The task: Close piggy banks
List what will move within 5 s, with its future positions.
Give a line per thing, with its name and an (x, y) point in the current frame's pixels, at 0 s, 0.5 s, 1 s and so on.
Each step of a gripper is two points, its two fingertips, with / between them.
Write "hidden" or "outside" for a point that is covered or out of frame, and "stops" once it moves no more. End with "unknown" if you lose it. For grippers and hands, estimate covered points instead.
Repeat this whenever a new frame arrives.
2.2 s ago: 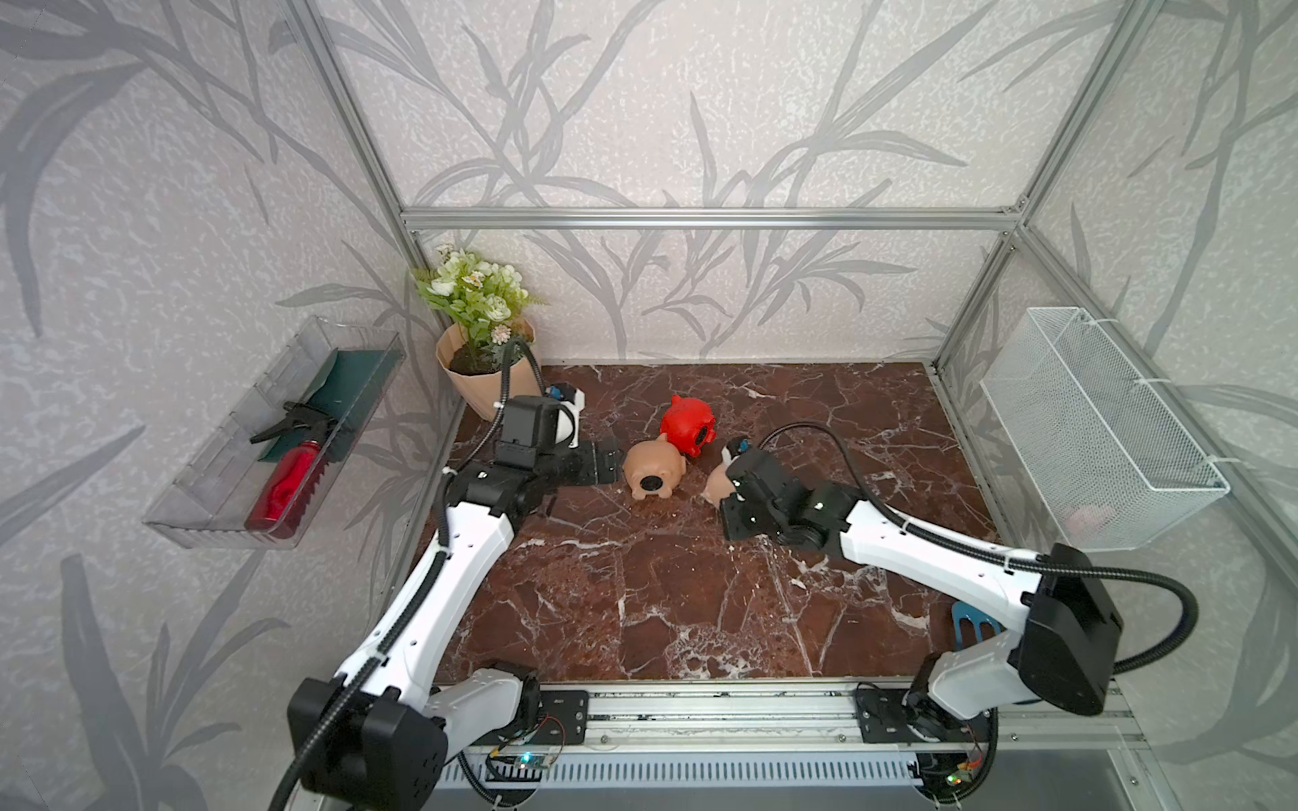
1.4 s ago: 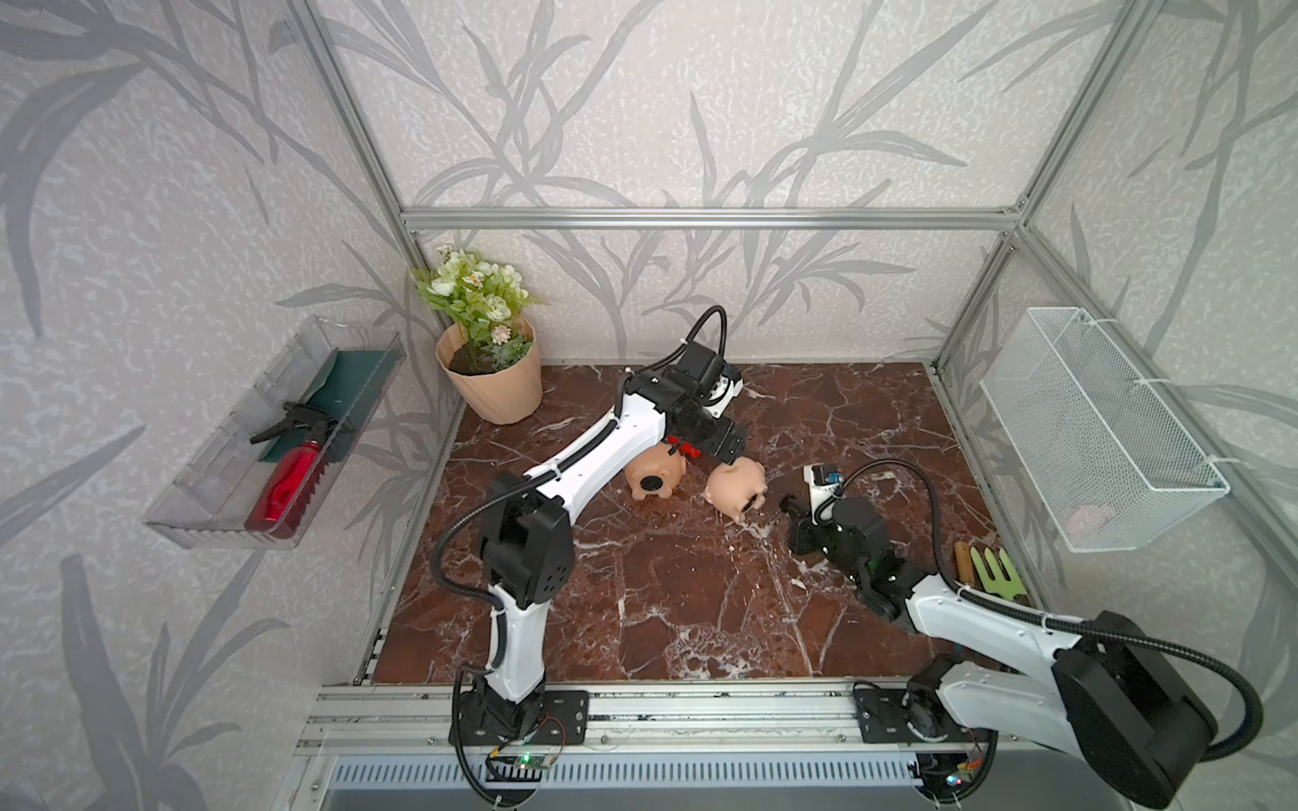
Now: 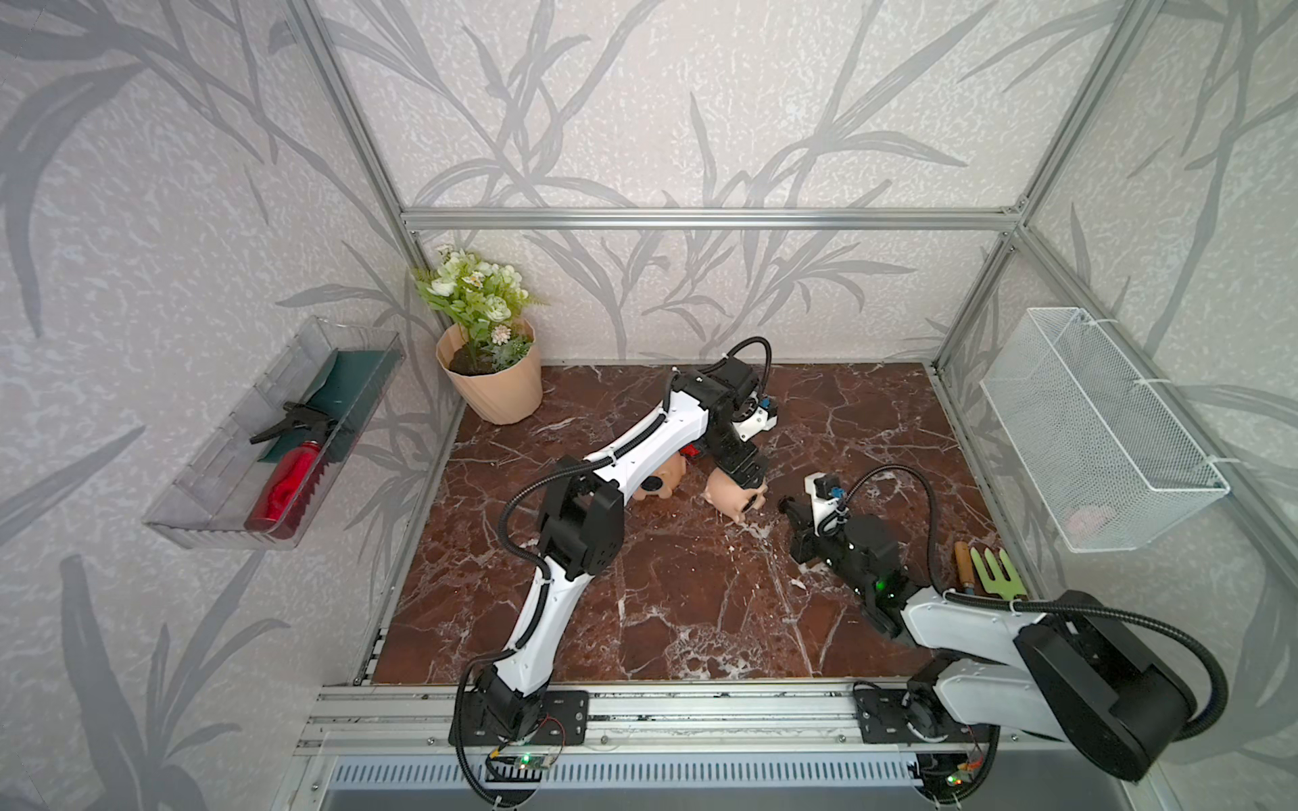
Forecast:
black round plug: (785, 505) (772, 513) (769, 515) (769, 515) (769, 515) (763, 515) (758, 516) (755, 517) stops
right gripper: (783, 511)/(791, 503) (770, 517)/(778, 509) (767, 519)/(775, 511) (767, 519)/(775, 511) (767, 519)/(775, 511) (760, 521)/(769, 511) (758, 523)/(766, 512) (755, 523)/(763, 513) stops

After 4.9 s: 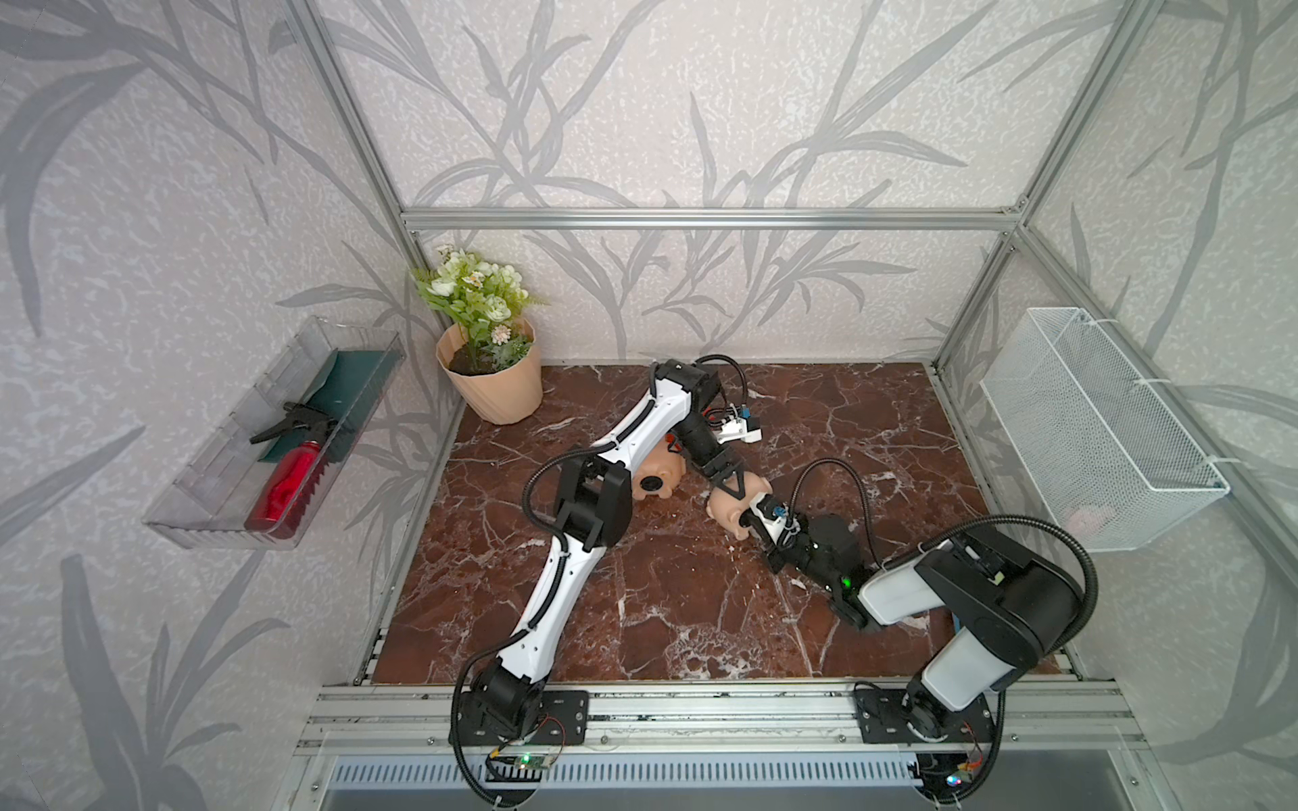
black round plug: (746, 517) (746, 519) (748, 519) (750, 519) (755, 521) (756, 521) (756, 521) (758, 522) (760, 521) (764, 522) (770, 529)
left gripper: (726, 495)/(744, 491) (726, 495)/(744, 491) (726, 495)/(744, 491) (728, 495)/(746, 491) (730, 498)/(748, 494) (730, 499)/(748, 495) (730, 499)/(748, 495) (733, 500)/(750, 496) (736, 500)/(753, 495) (717, 477)/(734, 468) (657, 451)/(670, 438)
right gripper: (748, 523)/(755, 515) (748, 525)/(755, 515) (748, 525)/(756, 515) (750, 525)/(758, 515) (755, 527)/(762, 517) (756, 527)/(763, 517) (756, 527)/(764, 517) (756, 528)/(765, 516) (761, 529)/(769, 513) (780, 522)/(786, 504) (809, 504)/(812, 487)

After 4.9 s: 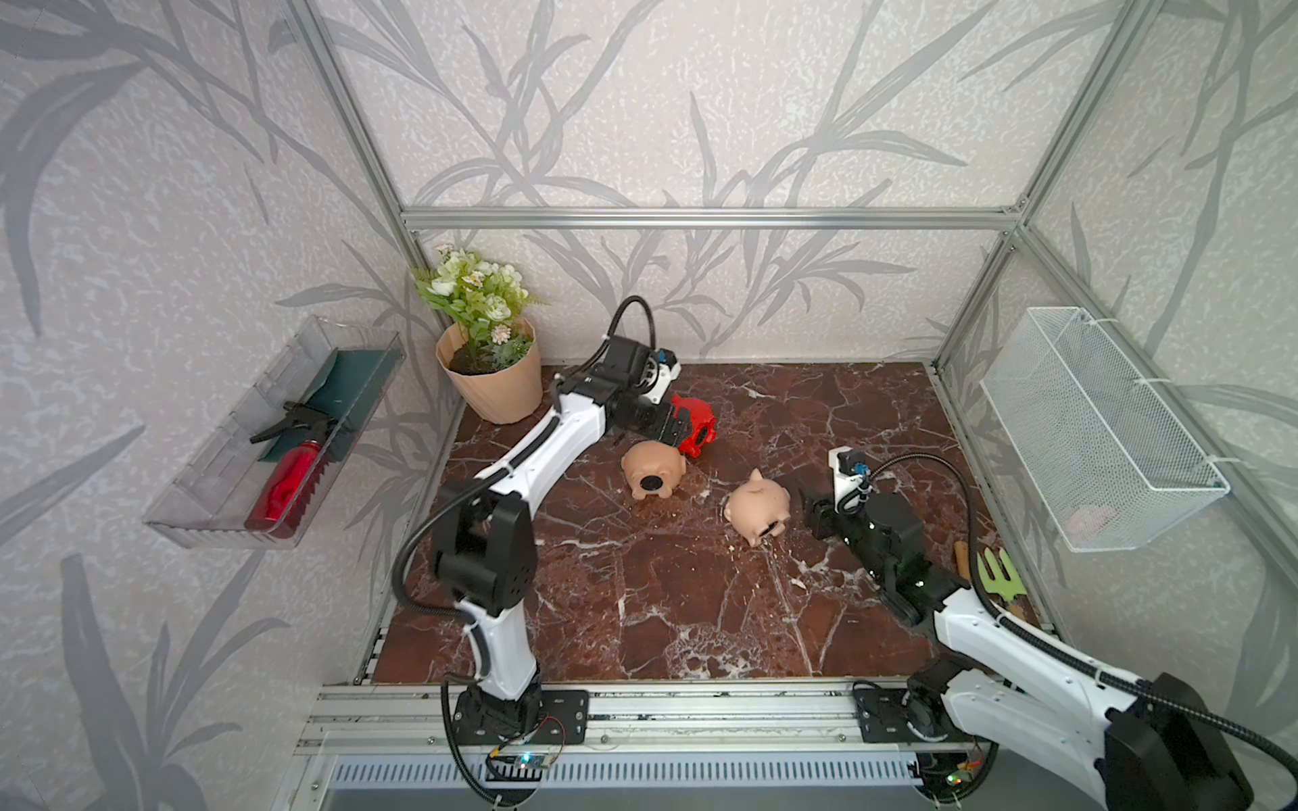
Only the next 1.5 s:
left gripper: (679, 442)/(692, 426) (568, 489)/(586, 485) (539, 493)/(562, 489) (542, 497)/(564, 493)
right gripper: (803, 507)/(807, 491) (831, 491)/(834, 474) stops

